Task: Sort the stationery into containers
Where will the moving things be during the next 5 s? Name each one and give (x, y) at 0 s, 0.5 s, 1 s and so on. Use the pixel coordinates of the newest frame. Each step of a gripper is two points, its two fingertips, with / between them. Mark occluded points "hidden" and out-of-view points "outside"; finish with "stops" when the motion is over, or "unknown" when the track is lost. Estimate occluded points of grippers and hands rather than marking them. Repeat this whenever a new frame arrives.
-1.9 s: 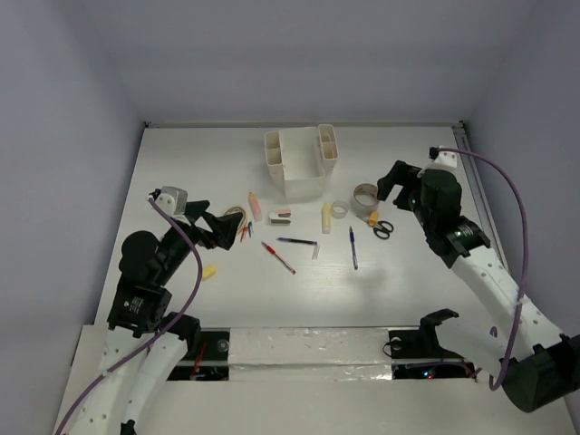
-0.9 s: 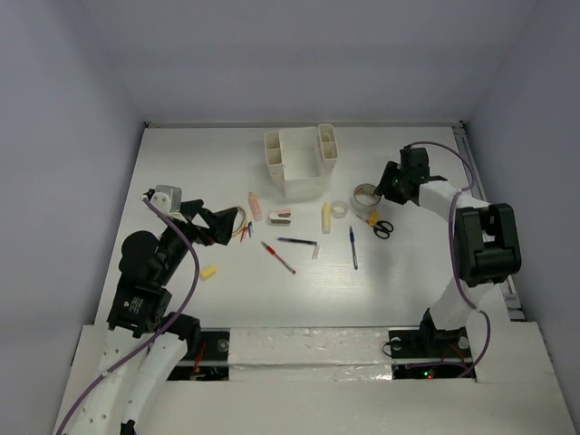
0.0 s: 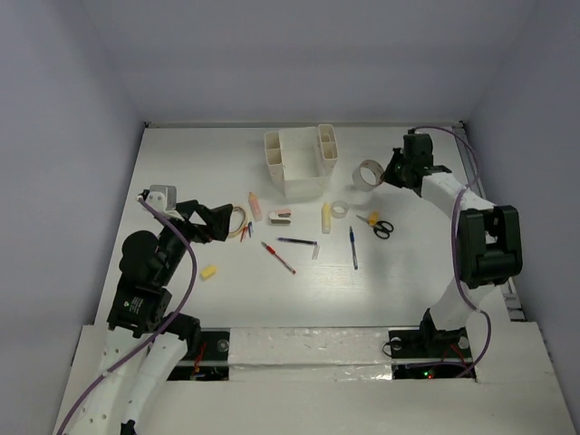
large clear tape roll: (368, 176) (311, 120) (302, 152) (301, 162) stops
beige masking tape roll: (233, 221) (233, 221) (233, 221) (233, 221) (233, 221) (230, 218) (230, 183) (263, 127) (284, 145) (296, 152) (295, 150)
robot's left gripper: (198, 200)/(231, 204) (198, 200)/(230, 202) (202, 201)/(224, 200) (207, 207)/(224, 205) (220, 216)/(227, 215) (218, 221)/(219, 221) (206, 183)/(208, 183) (267, 126)/(269, 126) (290, 134)/(292, 134) (282, 139)/(296, 137) (284, 133)/(308, 132)
robot's right gripper: (381, 177)/(381, 177) (330, 116)/(330, 116) (313, 139)/(318, 138) (319, 144)/(323, 143) (332, 189)/(336, 188) (331, 201)/(336, 200) (333, 201)/(334, 201) (337, 207)/(338, 206) (341, 217)/(344, 216) (346, 221)/(352, 220) (345, 216)/(355, 216)

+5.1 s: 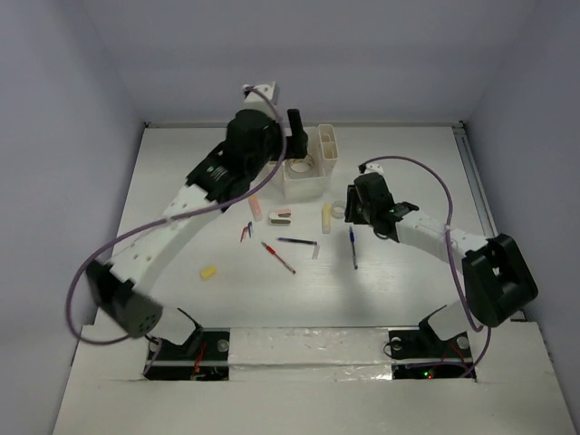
small clear tape roll: (339, 209) (339, 209) (340, 206) (333, 157) (314, 160) (302, 163) (302, 163) hidden (302, 163) stops
robot's left gripper: (273, 135)/(304, 135) (220, 199)/(255, 202) (212, 211)/(246, 215) (209, 211)/(243, 215) (208, 211)/(242, 215) (207, 211)/(241, 214) (208, 211)/(242, 215) (203, 210)/(237, 213) stops
robot's right gripper: (347, 212)/(357, 212) (343, 199)/(352, 200) (348, 205)/(349, 205) (346, 155)/(347, 156) (311, 142)/(317, 141) (325, 152)/(333, 151) (316, 213)/(331, 208) (273, 218)/(285, 201) (273, 224)/(281, 205) (273, 229)/(277, 217) (271, 220)/(274, 211)

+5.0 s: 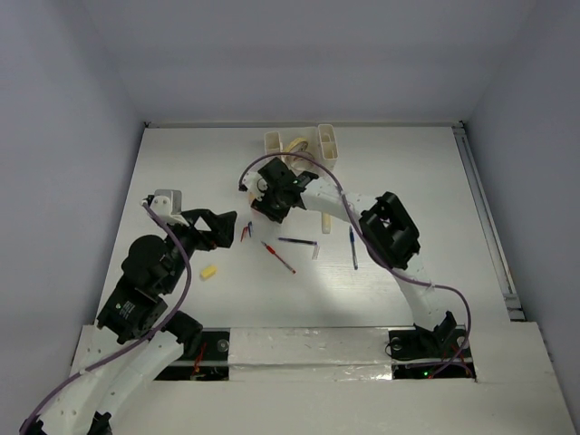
small pink and white stapler: hidden (256, 170) (266, 130) (269, 125) (269, 122) (270, 119) (268, 129) (272, 143) (272, 145) hidden hidden
robot's right gripper: (270, 219)/(274, 210) (252, 173)/(259, 164) (260, 132)/(269, 126) (262, 122)/(270, 117) (259, 126)/(266, 121) (263, 121)/(271, 117) (262, 130)/(269, 126) (259, 132)/(271, 126) (264, 132)/(274, 127) (266, 119)/(282, 112) (258, 132)/(279, 125)

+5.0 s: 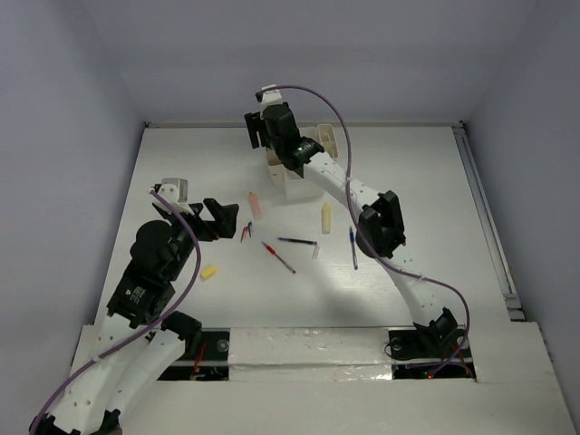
robot's right gripper: (255, 130)/(277, 123) (266, 133)/(281, 128) (268, 131)/(276, 129) (266, 130)/(274, 128) (267, 125)/(275, 123) (267, 121)/(275, 119) (266, 117)/(274, 116) (266, 125)/(274, 124) (262, 131)/(277, 128) (269, 114)/(280, 110) (355, 193)/(362, 193)

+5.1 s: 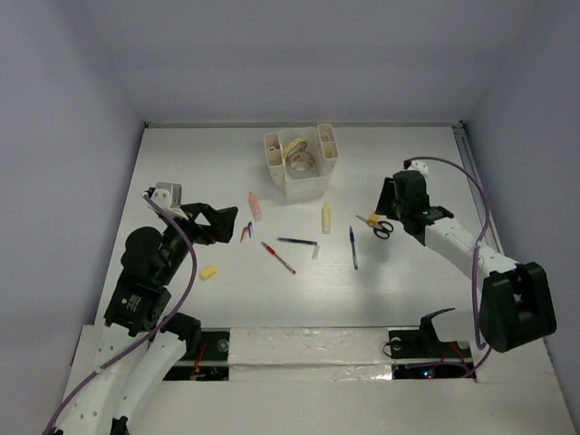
yellow highlighter: (326, 217) (326, 217) (326, 217) (326, 217) (332, 209) (280, 205) (252, 202) (241, 202) (232, 200) (205, 190) (188, 174)
robot's left gripper: (203, 203)/(236, 206) (211, 204)/(243, 210) (213, 205)/(244, 210) (214, 205)/(246, 210) (224, 207)/(254, 213) (239, 214)/(264, 220) (236, 212)/(257, 216) (241, 212)/(247, 213) (234, 210)/(237, 210) (206, 203)/(210, 202) (193, 185)/(198, 185)
robot's right gripper: (376, 204)/(394, 208) (367, 209)/(389, 212) (326, 213)/(348, 210) (324, 213)/(336, 212) (331, 209)/(338, 208) (273, 197)/(280, 196) (244, 192)/(250, 191) (232, 198)/(238, 197) (232, 205)/(246, 200) (240, 230)/(246, 225) (223, 297)/(228, 275)

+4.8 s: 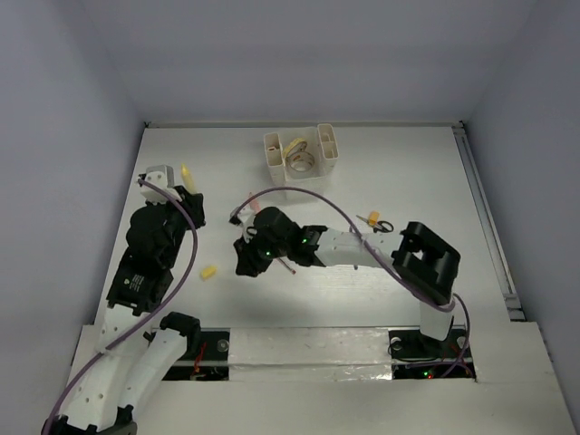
yellow highlighter: (188, 182) (187, 166) (188, 166) (190, 166) (195, 169) (211, 187) (228, 211) (247, 220) (251, 216) stops
robot's left gripper: (195, 194)/(199, 194) (197, 177)/(201, 177) (199, 177)/(204, 177) (201, 177)/(205, 177) (203, 180)/(207, 180) (217, 191)/(221, 192) (237, 226)/(240, 227) (256, 235)/(259, 235) (257, 229)/(260, 230) stops
robot's right gripper: (235, 274)/(240, 267) (206, 283)/(207, 259) (206, 281)/(203, 258) (207, 282)/(205, 265) (201, 275)/(201, 269) (225, 251)/(229, 245) (274, 210)/(280, 208) (263, 163)/(270, 163) (244, 173)/(251, 173) (242, 178)/(248, 178) (239, 182)/(246, 181)

